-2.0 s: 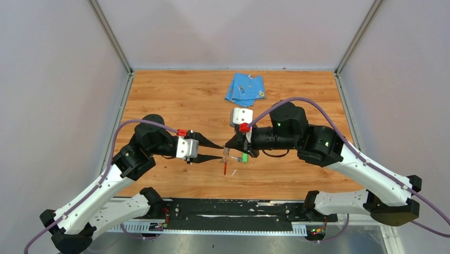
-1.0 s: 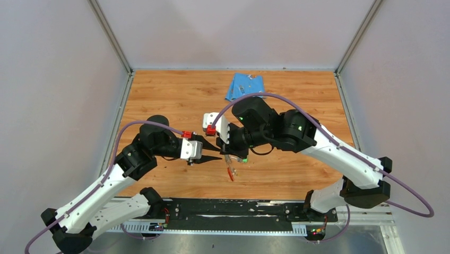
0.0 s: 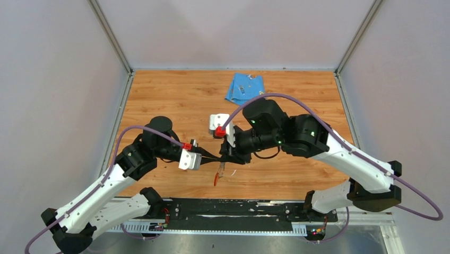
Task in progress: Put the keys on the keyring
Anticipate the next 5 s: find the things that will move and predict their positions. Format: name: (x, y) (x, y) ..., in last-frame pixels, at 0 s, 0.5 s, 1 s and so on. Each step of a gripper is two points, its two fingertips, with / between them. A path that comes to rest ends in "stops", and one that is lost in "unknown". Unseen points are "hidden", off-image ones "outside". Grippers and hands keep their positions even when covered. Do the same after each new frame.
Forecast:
keyring with red-tagged keys: (220, 172) (222, 177) (224, 169) (222, 169) (225, 169) (227, 165) (227, 165) (227, 165) (225, 160) (216, 154) (202, 148)
robot's left gripper: (221, 160)/(221, 160) (218, 167)/(218, 167) (221, 160)/(221, 160) (222, 158)/(222, 158) (222, 158)/(222, 158) (222, 154)/(220, 167) (223, 151)/(223, 160) (223, 154)/(223, 156) (221, 151)/(221, 151) (215, 141)/(215, 141) (200, 135)/(200, 135)
robot's right gripper: (219, 160)/(219, 154) (235, 163)/(235, 154) (225, 163)/(224, 154) (219, 158)/(219, 154) (221, 159)/(221, 158) (226, 153)/(226, 153) (223, 153)/(223, 153) (221, 154)/(221, 154) (222, 152)/(223, 147) (240, 144)/(247, 136) (245, 168)/(250, 164)

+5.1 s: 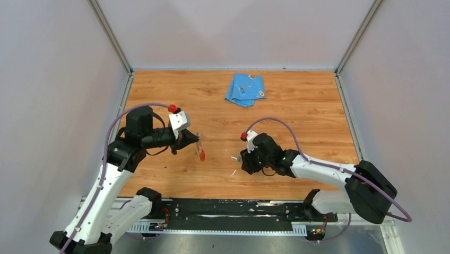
keyring with red-tagged keys: (200, 147) (202, 157) (201, 157) (200, 155) (199, 152) (203, 159) (200, 151) (200, 152) (202, 154) (204, 155) (207, 156)
key with green tag: (241, 159) (240, 158) (238, 157) (237, 156) (236, 155) (235, 154) (233, 153) (233, 153) (235, 150) (237, 147) (224, 158)
robot's right gripper: (242, 167)/(247, 163) (238, 166)/(244, 162) (237, 159)/(244, 156) (234, 153)/(240, 150) (241, 157)/(246, 155) (236, 158)/(241, 157) (237, 154)/(241, 154) (239, 153)/(242, 152) (238, 152)/(238, 152) (240, 143)/(240, 143) (223, 151)/(223, 151)

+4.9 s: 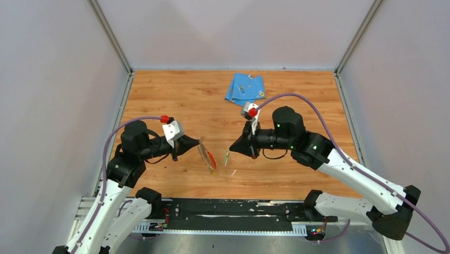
key with green tag: (226, 158) (212, 157) (205, 156) (205, 154) (206, 156) (206, 156) (205, 155) (205, 155) (204, 154) (212, 151) (215, 144)
robot's left gripper: (199, 142)/(199, 142) (200, 145)/(200, 145) (200, 149)/(200, 149) (200, 150)/(200, 150) (200, 150)/(200, 150) (200, 151)/(200, 151) (200, 151)/(200, 151) (200, 151)/(200, 151) (200, 149)/(200, 149) (199, 142)/(199, 142) (197, 140)/(197, 140)
robot's right gripper: (229, 148)/(229, 148) (211, 152)/(211, 152) (207, 151)/(207, 151) (206, 151)/(206, 151) (206, 151)/(206, 151) (206, 151)/(206, 151) (205, 150)/(205, 150) (204, 149)/(204, 149) (202, 149)/(202, 149) (213, 147)/(213, 147) (216, 137)/(216, 137)

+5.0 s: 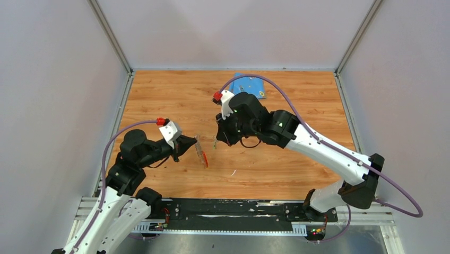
key with green tag: (215, 144) (228, 148) (241, 153) (227, 148) (213, 146) (205, 148) (199, 150) (197, 152) (198, 152) stops
robot's right gripper: (217, 137)/(217, 137) (237, 140)/(237, 140) (247, 150)/(247, 150) (230, 141)/(230, 141) (213, 140)/(213, 140) (206, 144)/(206, 144) (200, 144)/(200, 144) (198, 147)/(198, 147) (201, 148)/(201, 148) stops

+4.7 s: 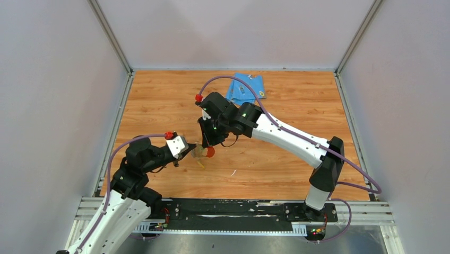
keyring with red-tagged keys: (202, 153) (202, 154) (202, 156) (203, 160) (204, 165) (204, 176) (205, 181) (206, 181) (207, 184) (208, 179) (209, 177)
key with green tag: (203, 150) (201, 151) (203, 149) (210, 146) (218, 142) (227, 142) (232, 145) (232, 150) stops
robot's left gripper: (196, 145)/(196, 145) (197, 148)/(197, 148) (197, 149)/(197, 149) (198, 150)/(198, 150) (198, 161)/(198, 161) (200, 171)/(200, 171) (203, 169)/(203, 169) (206, 171)/(206, 171) (204, 176)/(204, 176) (206, 164)/(206, 164) (205, 157)/(205, 157)
robot's right gripper: (204, 146)/(204, 146) (203, 144)/(203, 144) (203, 144)/(203, 144) (202, 144)/(202, 144) (232, 132)/(232, 132) (235, 138)/(235, 138) (233, 142)/(233, 142) stops

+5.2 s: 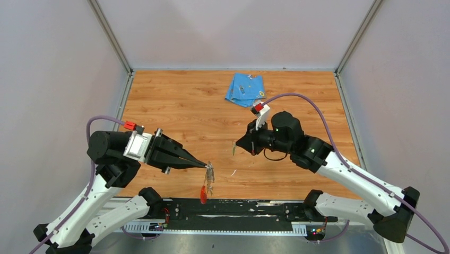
keyring with red-tagged keys: (208, 180) (211, 180) (214, 182) (221, 172) (223, 164) (224, 161) (224, 158) (225, 157) (227, 160) stops
key with green tag: (234, 149) (243, 168) (246, 171) stops
robot's left gripper: (206, 164)/(206, 164) (209, 170)/(209, 170) (212, 172)/(212, 172) (222, 155)/(222, 155) (223, 148)/(223, 148) (223, 145)/(223, 145) (223, 145)/(223, 145) (221, 136)/(219, 152) (222, 142)/(220, 150) (222, 136)/(221, 149) (220, 143)/(219, 154)
robot's right gripper: (236, 142)/(236, 142) (245, 164)/(245, 164) (243, 148)/(259, 134) (243, 154)/(247, 132) (229, 157)/(231, 143) (225, 152)/(227, 143) (223, 147)/(223, 147) (227, 146)/(227, 146) (226, 149)/(226, 149) stops

